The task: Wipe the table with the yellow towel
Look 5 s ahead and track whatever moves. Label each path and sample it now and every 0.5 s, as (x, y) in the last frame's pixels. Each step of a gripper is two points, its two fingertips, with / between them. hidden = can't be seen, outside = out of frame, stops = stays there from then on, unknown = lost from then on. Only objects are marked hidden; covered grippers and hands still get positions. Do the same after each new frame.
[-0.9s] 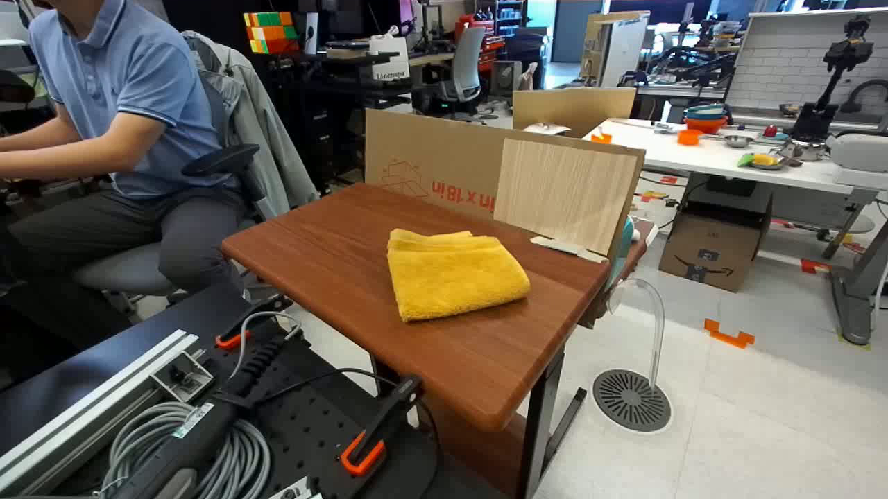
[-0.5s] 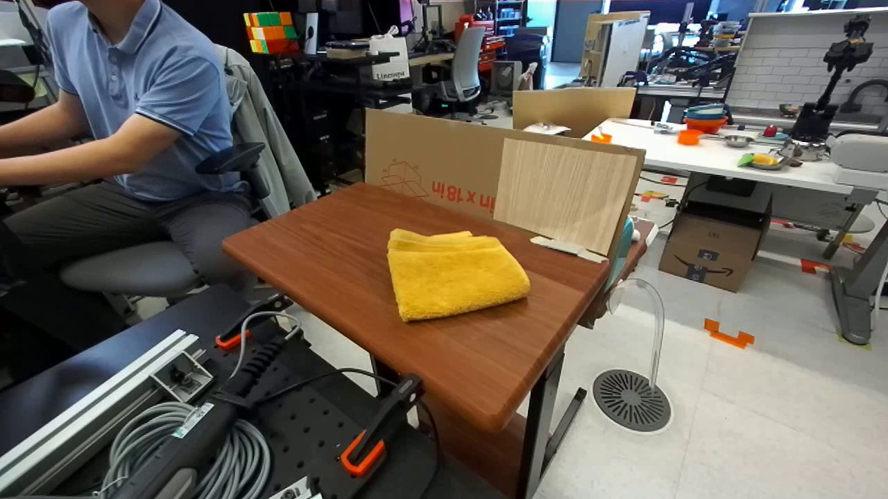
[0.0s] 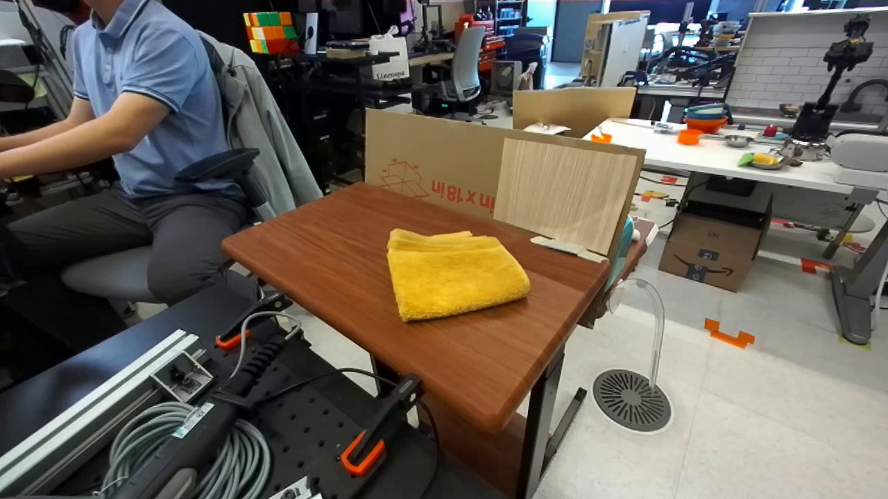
yellow towel: (452, 274) (452, 274) (452, 274) (452, 274) (452, 274) (452, 275) (448, 284) (425, 305) (389, 286) (352, 267) (346, 247)
gripper: (395, 10)/(344, 4) (426, 56)/(382, 50) (432, 115)/(391, 107) (459, 226)/(427, 204) (488, 257)/(461, 227) (500, 287)/(473, 255) (496, 299)/(465, 268) (481, 320)/(440, 301) (446, 298)/(408, 288) (403, 274)/(373, 265) (389, 256)/(368, 248)

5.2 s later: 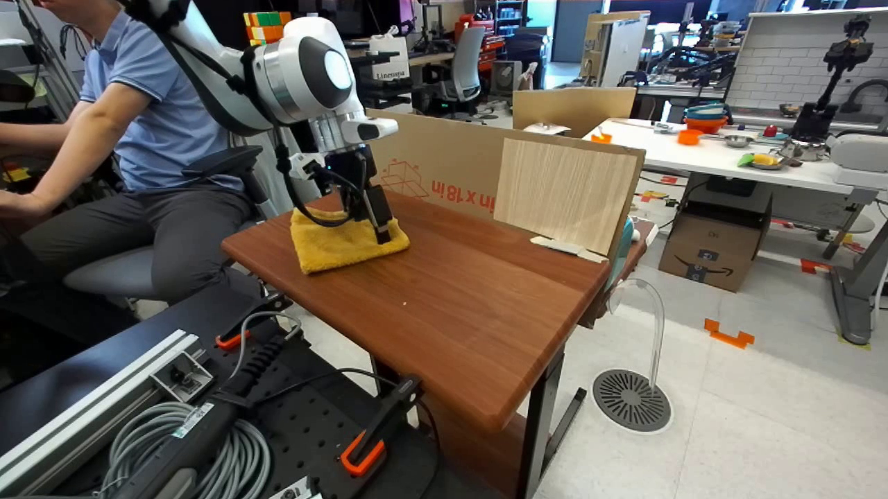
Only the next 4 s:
yellow towel: (344, 238) (368, 219) (400, 218) (430, 230) (455, 252) (477, 273) (477, 282) stops
gripper: (386, 243)/(367, 235) (405, 216)/(392, 205) (444, 231)/(435, 218) (474, 244)/(465, 228) (507, 274)/(494, 255) (532, 305)/(514, 282) (531, 307)/(513, 283) (557, 291)/(530, 264) unknown

